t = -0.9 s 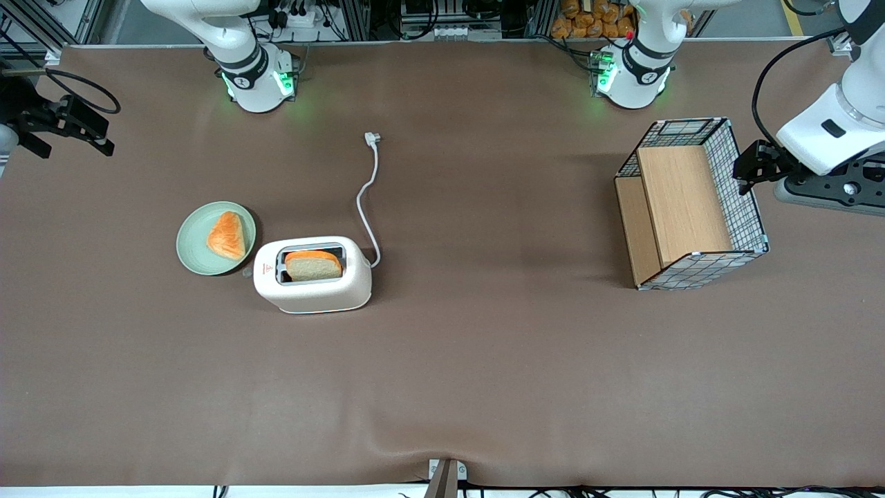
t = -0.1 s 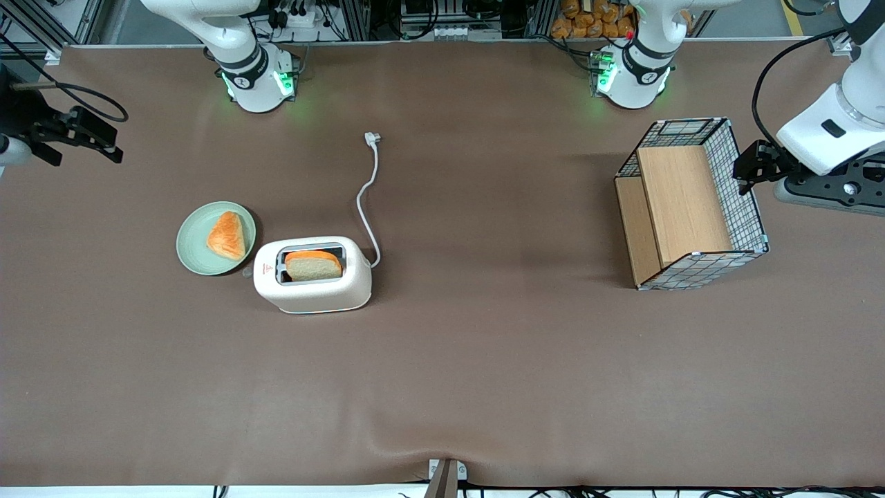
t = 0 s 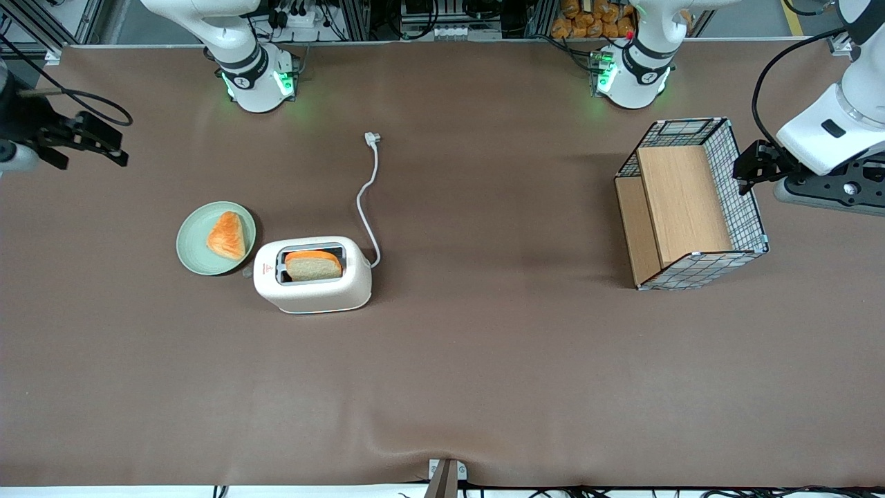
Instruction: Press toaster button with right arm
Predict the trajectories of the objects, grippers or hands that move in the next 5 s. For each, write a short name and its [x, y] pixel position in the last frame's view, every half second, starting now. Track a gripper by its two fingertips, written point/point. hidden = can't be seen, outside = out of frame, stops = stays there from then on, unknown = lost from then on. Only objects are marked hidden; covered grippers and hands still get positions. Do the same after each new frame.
gripper: [71, 166]/[124, 162] [111, 193]/[158, 188] [181, 228]/[205, 227] [213, 244]/[213, 244] [226, 246]/[226, 246] [243, 253]/[243, 253] [248, 261]/[248, 261] [247, 265]/[248, 265] [250, 271]/[250, 271] [253, 273]/[253, 273] [256, 276]/[257, 275]

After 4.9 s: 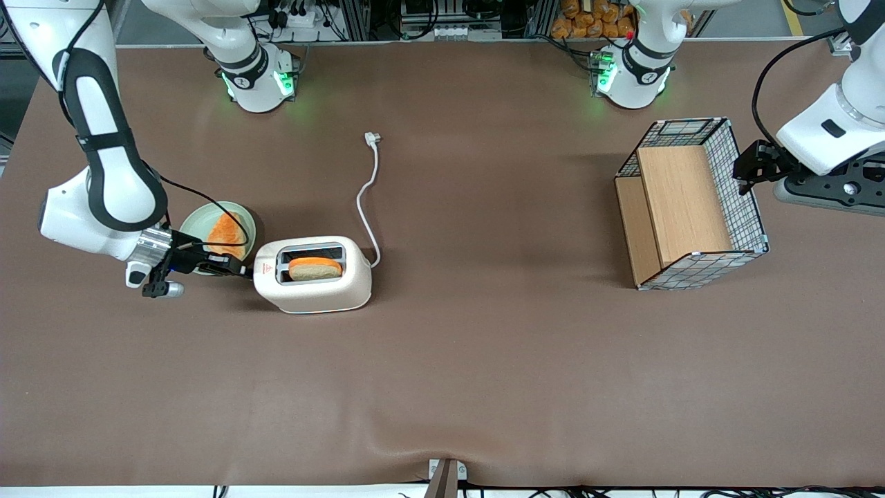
gripper: [256, 275]/[256, 275] [258, 277]/[258, 276] [260, 278]/[260, 278] [261, 279]/[261, 279] [259, 281]/[259, 281] [258, 282]/[258, 282] [262, 282]/[262, 282] [264, 288]/[265, 288] [234, 280]/[248, 279] [164, 264]/[187, 259] [79, 211]/[129, 203]

